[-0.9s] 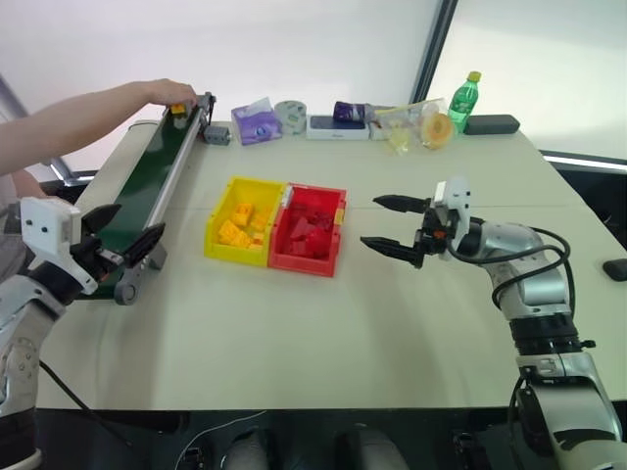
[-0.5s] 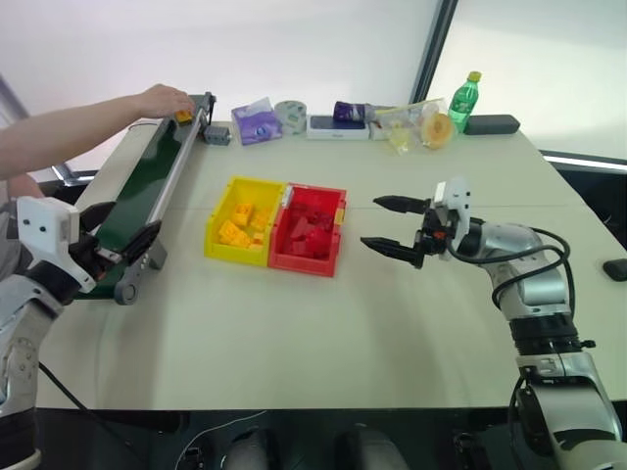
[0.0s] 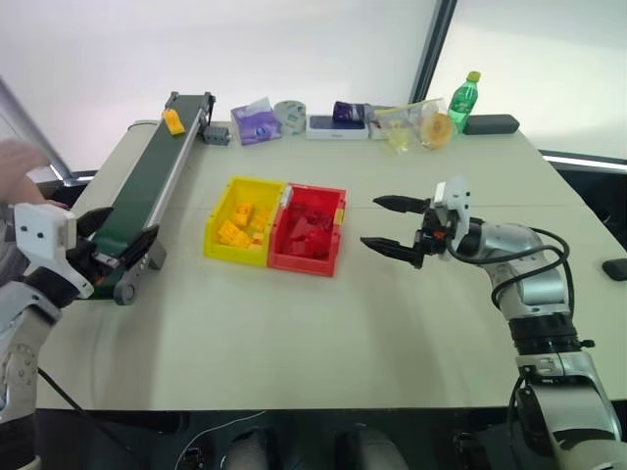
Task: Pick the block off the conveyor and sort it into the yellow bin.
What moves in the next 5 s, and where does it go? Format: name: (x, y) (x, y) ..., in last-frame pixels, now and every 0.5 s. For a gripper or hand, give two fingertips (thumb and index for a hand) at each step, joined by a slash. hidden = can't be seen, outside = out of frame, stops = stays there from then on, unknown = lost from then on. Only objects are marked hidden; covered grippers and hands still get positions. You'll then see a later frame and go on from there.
yellow toy block: (172, 121) (163, 136) (158, 151) (148, 169) (141, 187) (124, 210) (114, 233) (177, 198) (234, 183) (243, 208) (249, 217)
left gripper: (114, 208)/(160, 225) (90, 222)/(141, 235) (58, 257)/(112, 257) (58, 260)/(113, 259) (46, 272)/(104, 267) (67, 216)/(123, 217) (96, 235)/(131, 235) (165, 200)/(192, 202) (223, 182)/(246, 186) (172, 193)/(207, 201) (132, 201)/(174, 213)
human hand: (37, 168)/(49, 161) (40, 203)/(55, 200) (31, 203)/(45, 203) (20, 203)/(34, 205) (20, 199)/(32, 202) (14, 199)/(27, 203) (12, 199)/(25, 203) (11, 197)/(25, 201) (12, 196)/(25, 200) (14, 194)/(28, 198) (18, 192)/(31, 196)

